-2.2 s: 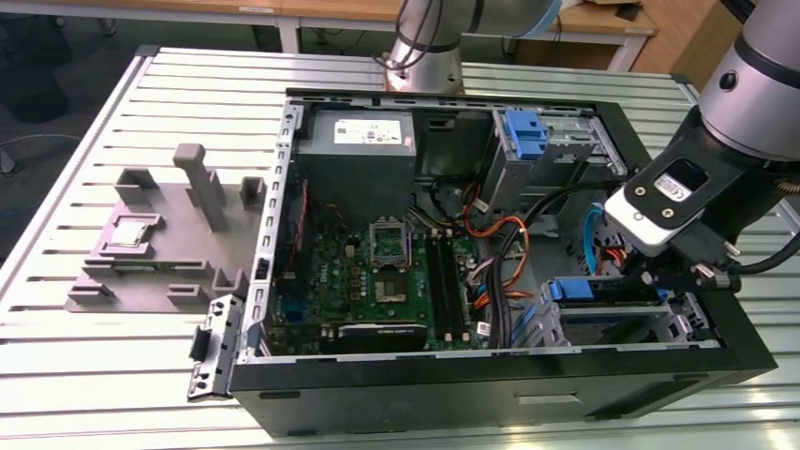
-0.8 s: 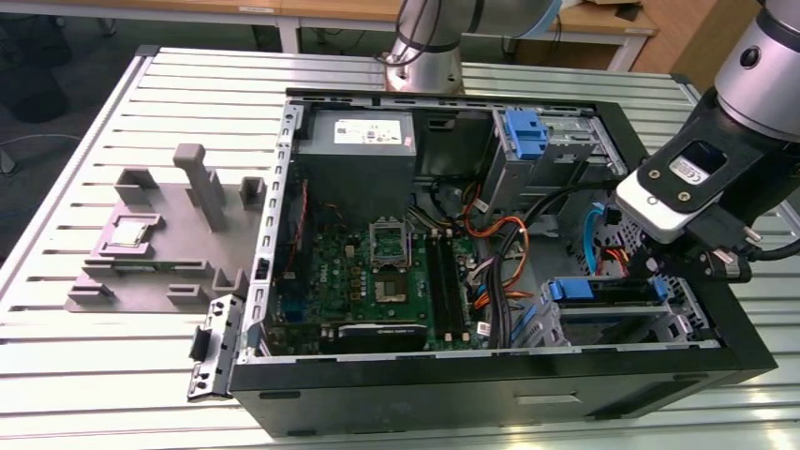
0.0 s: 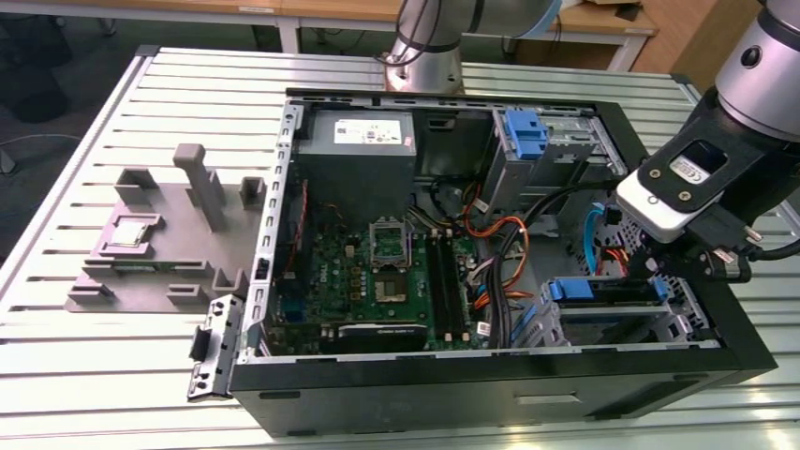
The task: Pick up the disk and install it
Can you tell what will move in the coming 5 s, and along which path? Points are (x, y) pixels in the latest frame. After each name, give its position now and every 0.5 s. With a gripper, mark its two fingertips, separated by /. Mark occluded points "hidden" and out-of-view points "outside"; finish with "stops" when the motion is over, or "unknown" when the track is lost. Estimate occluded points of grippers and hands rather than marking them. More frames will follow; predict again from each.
gripper: (641, 272)/(641, 272) (641, 272)/(641, 272) (641, 272)/(641, 272) (635, 272)/(635, 272) (630, 272)/(630, 272) (627, 272)/(627, 272) stops

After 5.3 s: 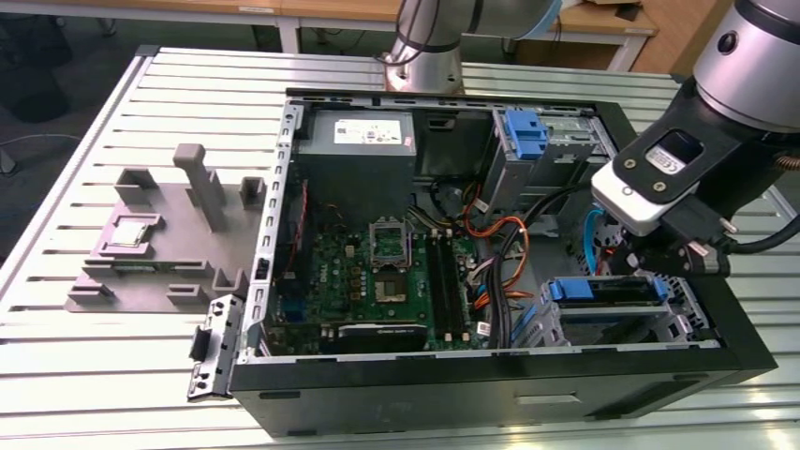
gripper: (623, 268)/(623, 268) (627, 263)/(627, 263) (629, 257)/(629, 257) (627, 252)/(627, 252) (626, 247)/(626, 247) (625, 241)/(625, 240) (623, 233)/(623, 233) (619, 224)/(619, 224) (616, 218)/(616, 218) (615, 215)/(615, 215) (614, 211)/(614, 211)

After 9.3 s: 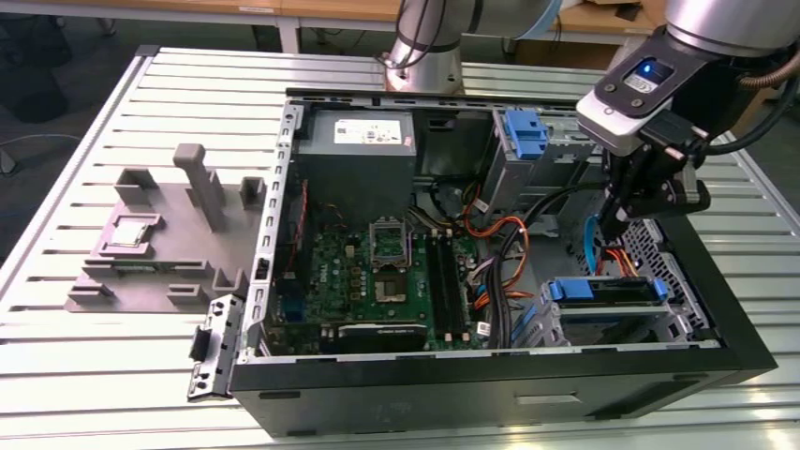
gripper: (613, 231)/(611, 226) (615, 235)/(613, 231) (616, 240)/(613, 236) (617, 246)/(615, 241) (617, 246)/(615, 241) (617, 246)/(615, 241) (617, 245)/(615, 241) (618, 248)/(615, 244) (621, 255)/(619, 250) stops

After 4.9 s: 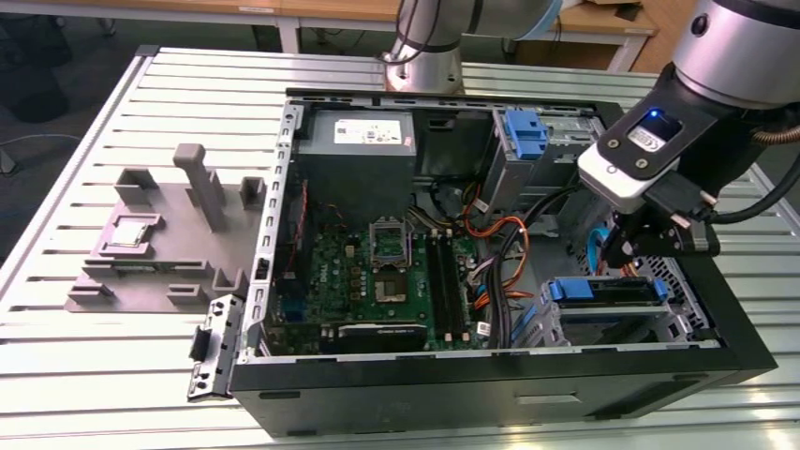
gripper: (619, 258)/(617, 253) (621, 264)/(619, 259) (619, 266)/(617, 260) (619, 268)/(616, 263) (618, 271)/(616, 266) (618, 272)/(616, 267) stops

